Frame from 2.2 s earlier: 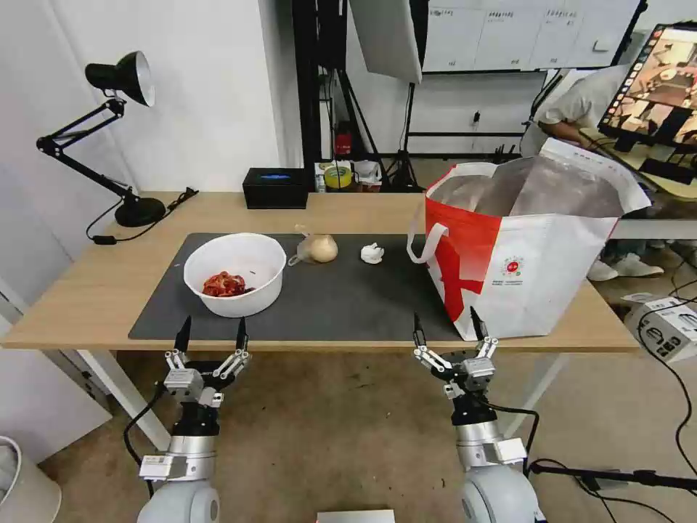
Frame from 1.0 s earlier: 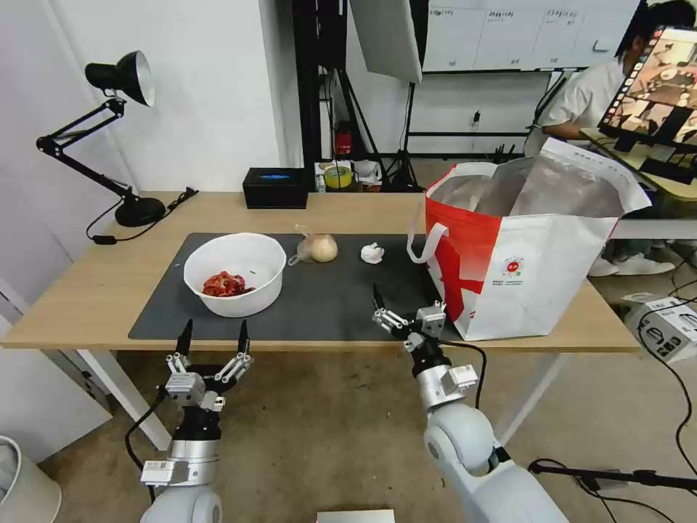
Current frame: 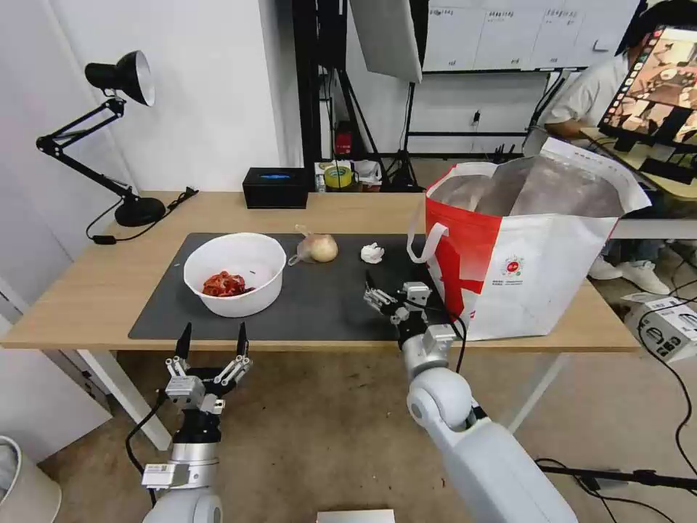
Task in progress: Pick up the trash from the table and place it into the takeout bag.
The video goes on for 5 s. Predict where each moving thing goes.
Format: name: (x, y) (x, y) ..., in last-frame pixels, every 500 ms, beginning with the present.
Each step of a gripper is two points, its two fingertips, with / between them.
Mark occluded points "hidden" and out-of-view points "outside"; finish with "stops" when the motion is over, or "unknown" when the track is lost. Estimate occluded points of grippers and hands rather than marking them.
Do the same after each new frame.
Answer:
robot's right gripper: (410, 272)/(368, 272) (403, 267)/(363, 264) (397, 258)/(359, 254) (394, 254)/(356, 250) (395, 251)/(358, 249) (396, 248)/(360, 246) (395, 249)/(359, 248) (392, 250)/(356, 249) (385, 250)/(365, 249) (376, 250)/(374, 250) (373, 250)/(371, 250)

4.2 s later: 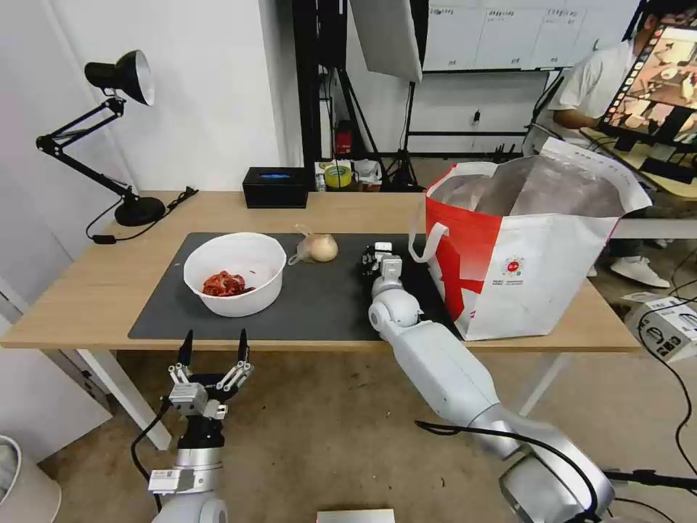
crumpled white tissue: (374, 253) (370, 248) (367, 244) (362, 234) (350, 203) (338, 171) (401, 122) (467, 88) hidden hidden hidden
robot's right gripper: (380, 250)/(369, 250) (375, 251)/(374, 251) (371, 247)/(369, 247) (358, 236)/(357, 236) (340, 218)/(338, 218) (325, 178)/(323, 179) (388, 112)/(386, 112) (463, 84)/(460, 84) (504, 97)/(502, 96) (536, 154)/(534, 153) (532, 172)/(530, 171)

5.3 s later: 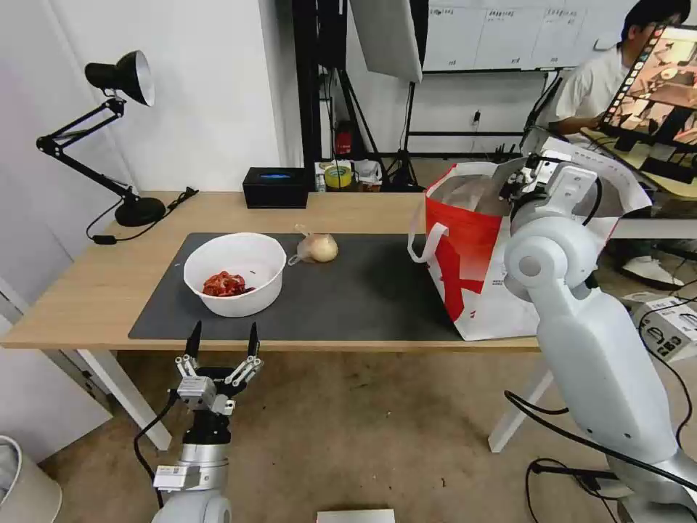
robot's right gripper: (531, 176)/(519, 173) (546, 176)/(505, 164) (547, 152)/(491, 138) (534, 139)/(472, 139) (525, 196)/(462, 201) (506, 261)/(447, 264) (490, 296)/(435, 299) (488, 303)/(434, 306) (484, 301)/(430, 305) (468, 290)/(414, 298) (445, 279)/(394, 289)

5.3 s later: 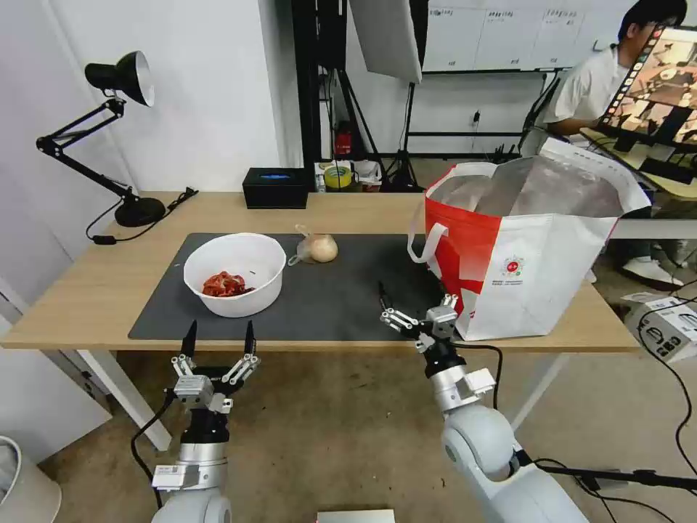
robot's right gripper: (429, 274)/(381, 285) (407, 259)/(362, 272) (388, 249)/(346, 261) (377, 242)/(337, 252) (369, 232)/(331, 240) (359, 232)/(323, 240) (346, 234)/(310, 242) (344, 237)/(309, 244) (343, 240)/(309, 248) (342, 242)/(310, 249) (331, 244)/(316, 248)

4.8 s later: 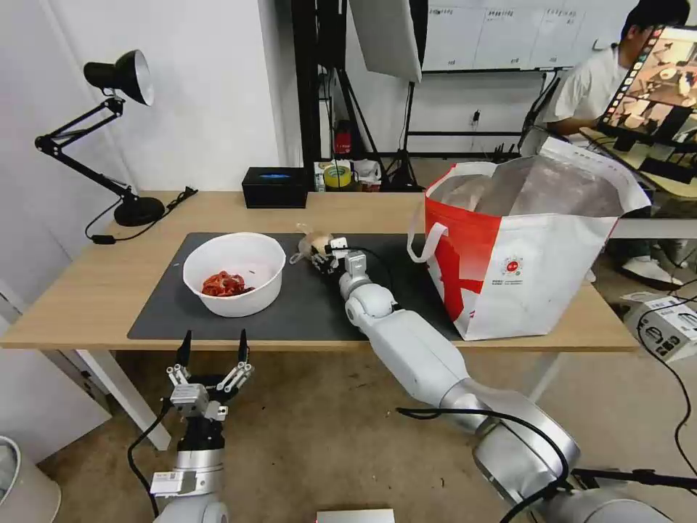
round bun in clear plastic bag: (317, 246) (316, 244) (316, 229) (309, 199) (332, 143) (380, 93) (439, 123) (498, 152) hidden hidden hidden
robot's left gripper: (189, 335)/(245, 332) (187, 335)/(243, 332) (184, 333)/(241, 331) (181, 333)/(237, 329) (181, 331)/(238, 328) (183, 331)/(241, 328) (190, 331)/(247, 329) (205, 329)/(261, 329) stops
robot's right gripper: (335, 243)/(313, 248) (326, 246)/(322, 247) (324, 232)/(323, 233) (321, 204)/(320, 204) (316, 147)/(314, 147) (407, 84)/(405, 84) (478, 103)/(475, 102) (523, 153)/(521, 152) (516, 169)/(514, 169) (532, 174)/(500, 165) (540, 175)/(483, 159)

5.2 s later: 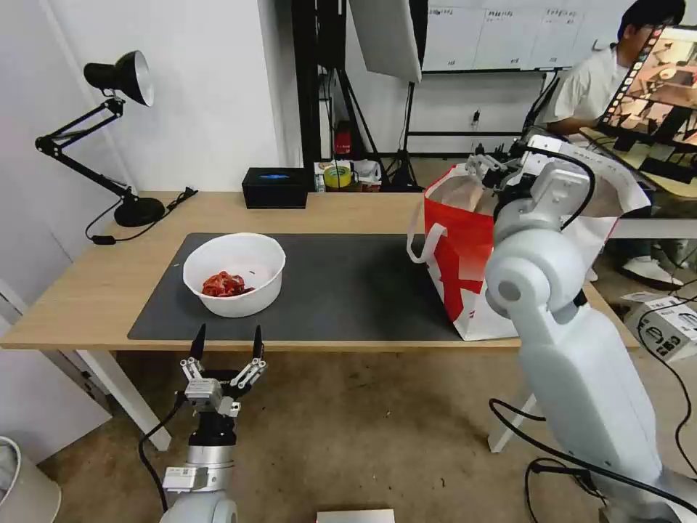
robot's left gripper: (203, 328)/(260, 328) (203, 329)/(260, 329) (204, 329)/(261, 329) (202, 327)/(259, 326) (199, 326)/(256, 325) (197, 326)/(255, 325) (173, 303)/(232, 299) (151, 278)/(210, 272) (159, 260)/(213, 254) (169, 266)/(219, 261) (166, 265)/(215, 260)
robot's right gripper: (541, 163)/(482, 148) (509, 164)/(449, 162) (502, 200)/(442, 202) (505, 270)/(447, 275) (495, 323)/(440, 328) (501, 323)/(445, 328) (489, 318)/(434, 324) (477, 311)/(423, 319) stops

